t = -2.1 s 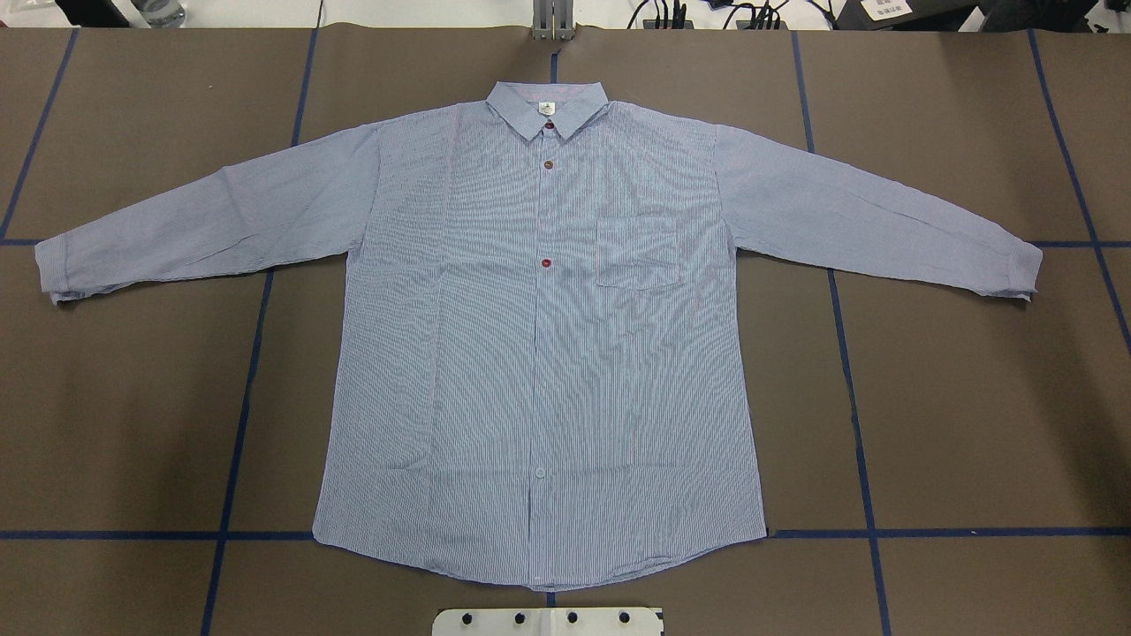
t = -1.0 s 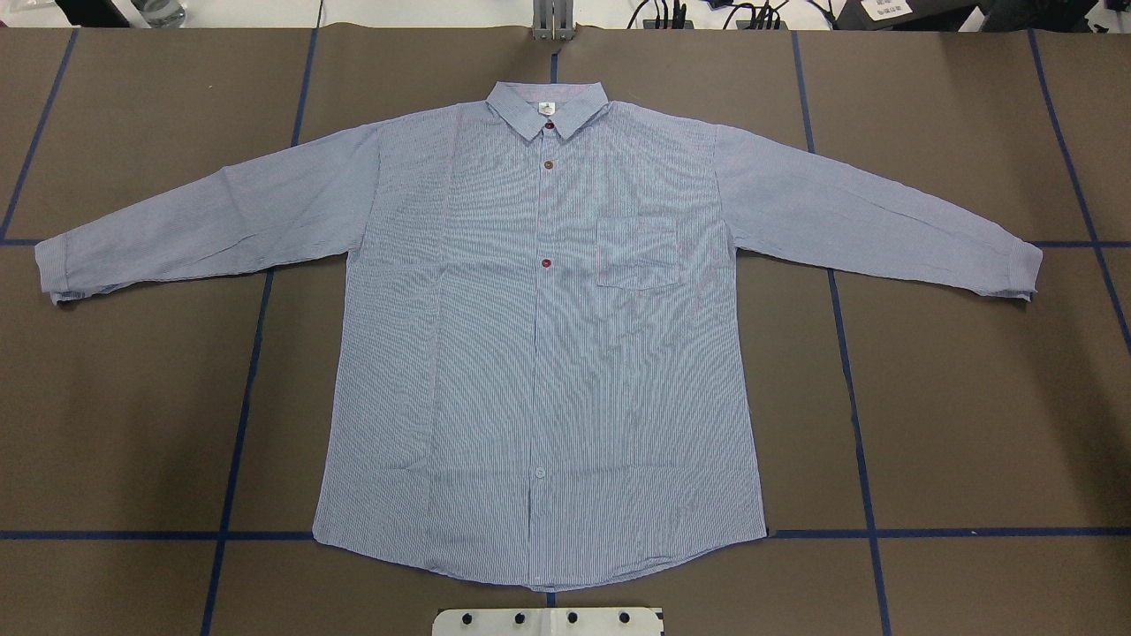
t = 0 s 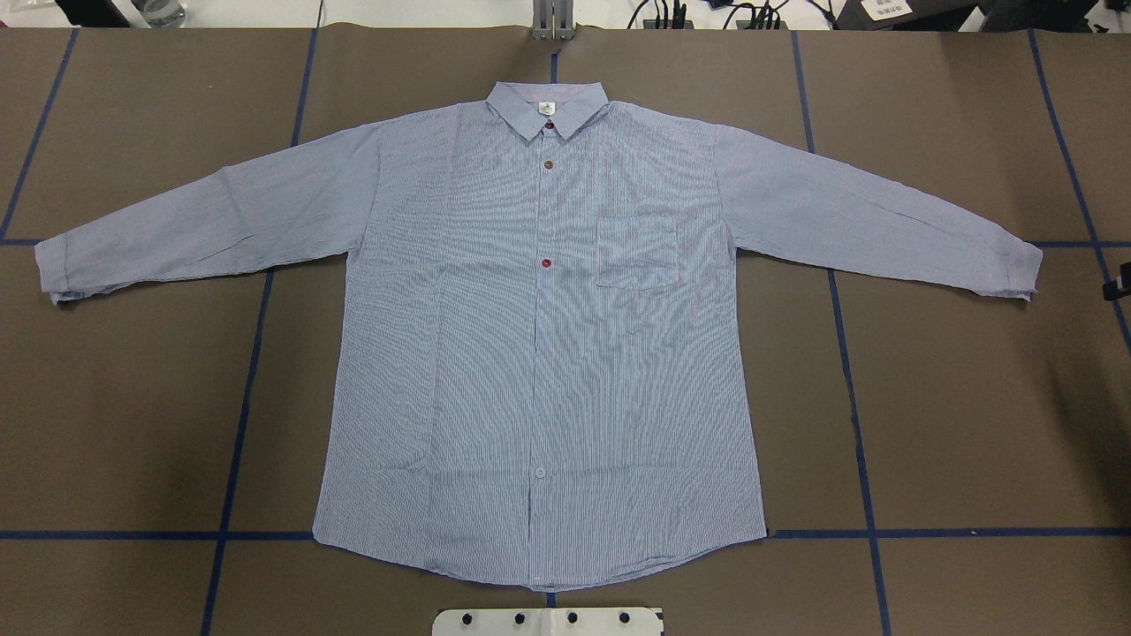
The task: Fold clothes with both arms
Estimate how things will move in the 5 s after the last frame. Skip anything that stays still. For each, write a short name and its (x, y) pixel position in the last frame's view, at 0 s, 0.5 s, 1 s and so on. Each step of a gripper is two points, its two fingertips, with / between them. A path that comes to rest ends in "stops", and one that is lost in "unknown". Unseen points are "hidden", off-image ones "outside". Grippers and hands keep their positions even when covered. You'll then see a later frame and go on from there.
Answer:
blue striped shirt: (539, 318) (539, 318) (539, 318) (539, 318) (539, 318) (539, 318) (539, 318) (537, 318) (529, 318) (519, 319) (509, 321)
robot's right gripper: (1104, 295)/outside (1043, 273)/(1098, 296) (1023, 265)/(1076, 293) (1004, 264)/(1056, 292) (999, 265)/(1048, 295) (1002, 272)/(1046, 299) (1016, 284)/(1020, 287) (1005, 270)/(1006, 270) (915, 207)/(916, 208) (762, 155)/(763, 156) (626, 161)/(627, 162)

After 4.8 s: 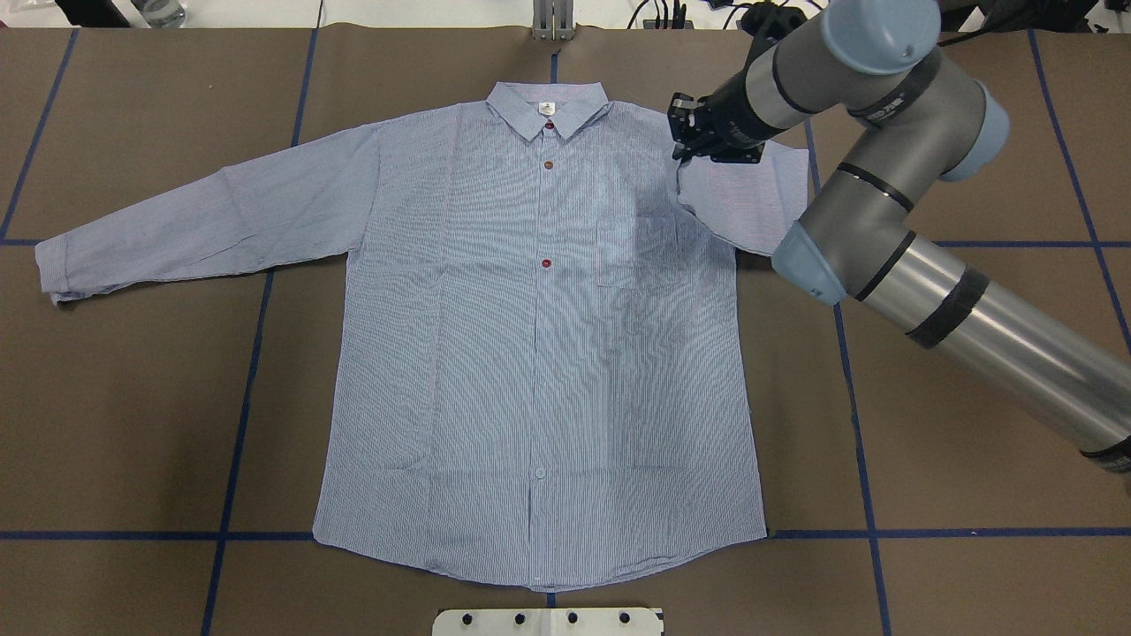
robot's left gripper: outside outside outside outside outside outside outside outside/(3, 197) outside/(15, 197) outside/(33, 212) (31, 264)/(69, 256)
robot's right gripper: (673, 155)/(674, 156) (566, 163)/(567, 163) (508, 162)/(509, 163) (484, 169)/(485, 169) (467, 168)/(468, 169) (456, 173)/(464, 176) (419, 167)/(473, 185) (484, 194)/(553, 217) (543, 195)/(612, 220) (549, 191)/(618, 216) (552, 191)/(621, 217)

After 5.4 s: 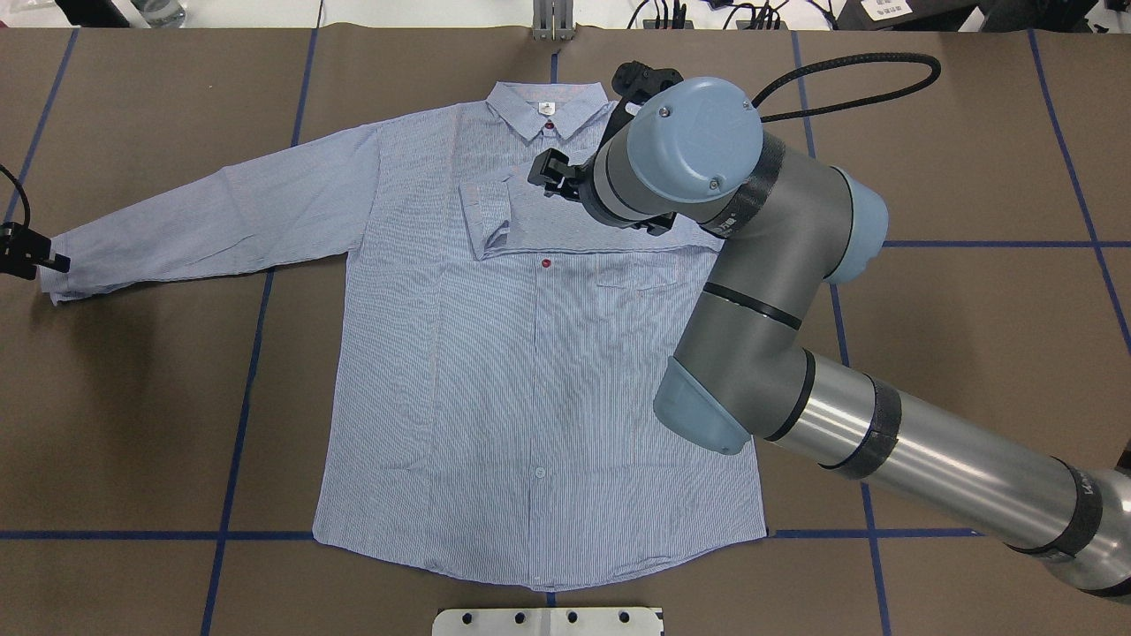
blue striped shirt: (497, 323) (497, 323) (497, 323) (497, 323) (498, 323) (505, 325) (518, 330) (532, 335) (536, 337) stops
robot's left gripper: (36, 273)/(69, 266) (31, 281)/(62, 275) (38, 286)/(54, 282) (53, 278)/(53, 278) (68, 269)/(68, 269) (125, 217)/(125, 216) (283, 158)/(283, 158) (490, 175)/(490, 175) (606, 210)/(606, 209) (641, 239)/(641, 239) (657, 258)/(657, 258)
robot's right gripper: (552, 190)/(620, 219) (552, 191)/(619, 220) (552, 191)/(619, 221) (555, 191)/(623, 221) (560, 194)/(627, 223) (576, 191)/(643, 222) (637, 177)/(702, 208) (738, 175)/(801, 203) (828, 174)/(890, 199) (838, 173)/(900, 197) (845, 165)/(907, 189)

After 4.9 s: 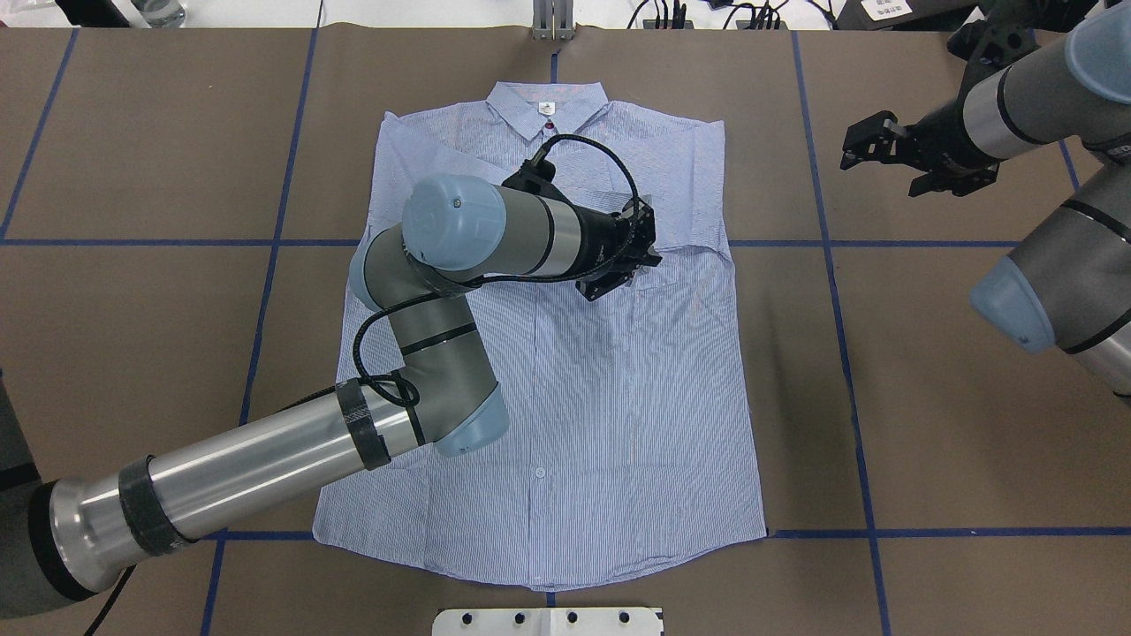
robot's left gripper: (655, 257)/(656, 256) (666, 271)/(666, 271) (677, 286)/(677, 286) (673, 295)/(688, 277) (658, 309)/(699, 258) (580, 331)/(626, 286) (485, 336)/(533, 303) (428, 324)/(475, 294) stops
robot's right gripper: (844, 165)/(907, 190) (847, 164)/(910, 189) (848, 165)/(910, 190) (847, 165)/(910, 190) (837, 173)/(899, 200) (759, 263)/(815, 300) (727, 398)/(778, 443) (731, 485)/(779, 530) (736, 502)/(780, 547) stops

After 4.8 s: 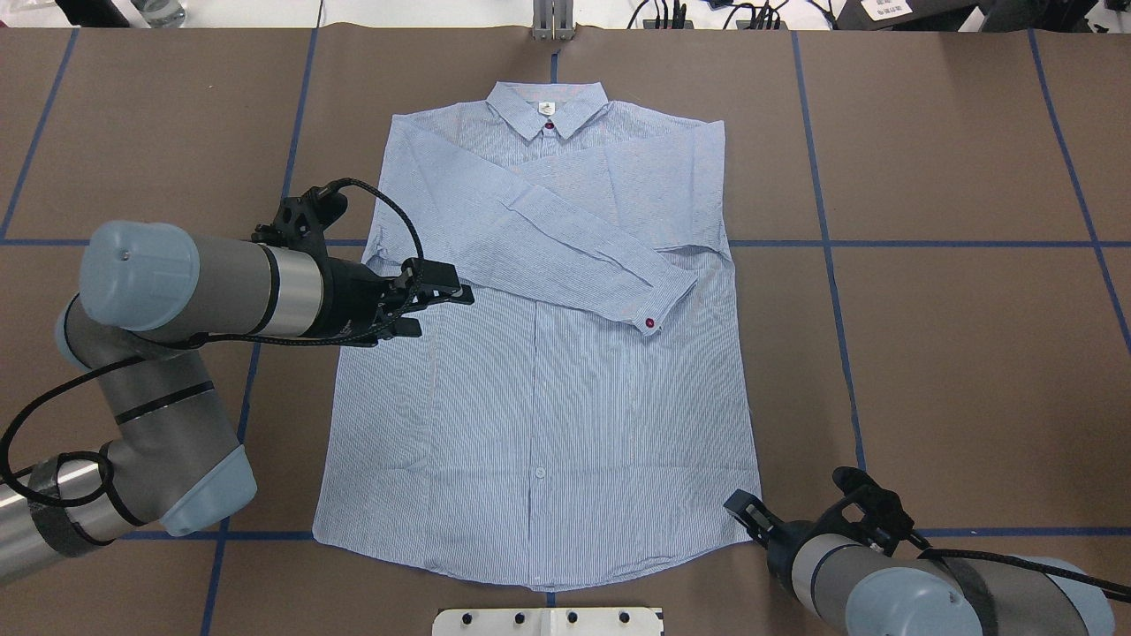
robot's left gripper: (423, 326)/(470, 296) (422, 326)/(470, 297) (423, 327)/(470, 297) (421, 327)/(469, 298) (361, 337)/(408, 308) (314, 398)/(365, 372) (302, 473)/(354, 444) (309, 506)/(359, 476) (304, 520)/(350, 492) (309, 527)/(344, 506) (317, 526)/(339, 513)
robot's right gripper: (735, 508)/(776, 550) (735, 509)/(773, 547) (743, 516)/(767, 540) (752, 527)/(752, 527) stops

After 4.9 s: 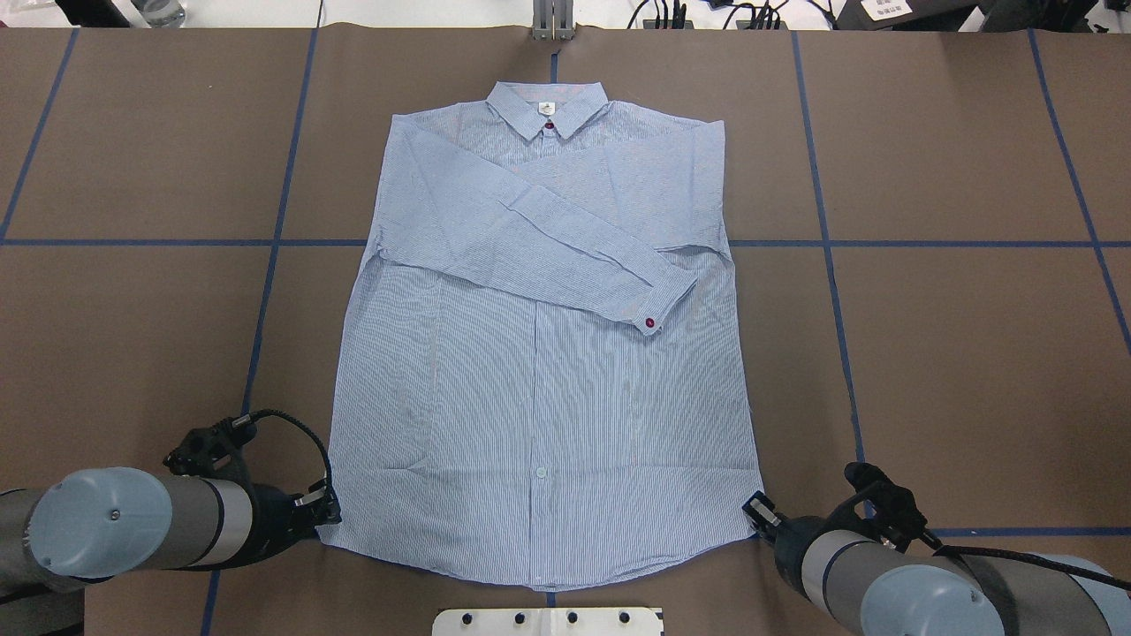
blue striped shirt: (543, 343) (544, 345) (542, 354) (541, 360) (542, 342) (541, 312) (542, 272) (541, 258) (542, 244) (534, 225) (525, 217)
robot's left gripper: (315, 527)/(340, 512) (325, 523)/(326, 523) (316, 531)/(316, 531) (315, 537)/(315, 536) (338, 447)/(338, 446) (310, 370)/(310, 369) (282, 335)/(283, 334) (310, 273)/(311, 273) (331, 201)/(331, 200) (318, 157)/(318, 157) (332, 129)/(332, 129)
robot's right gripper: (757, 522)/(757, 523) (757, 522)/(757, 523) (763, 531)/(764, 532) (770, 513)/(771, 514) (762, 459)/(762, 460) (764, 407)/(765, 408) (790, 358)/(791, 359) (761, 288)/(762, 289) (754, 226)/(754, 227) (732, 162)/(732, 163) (731, 131)/(732, 132)

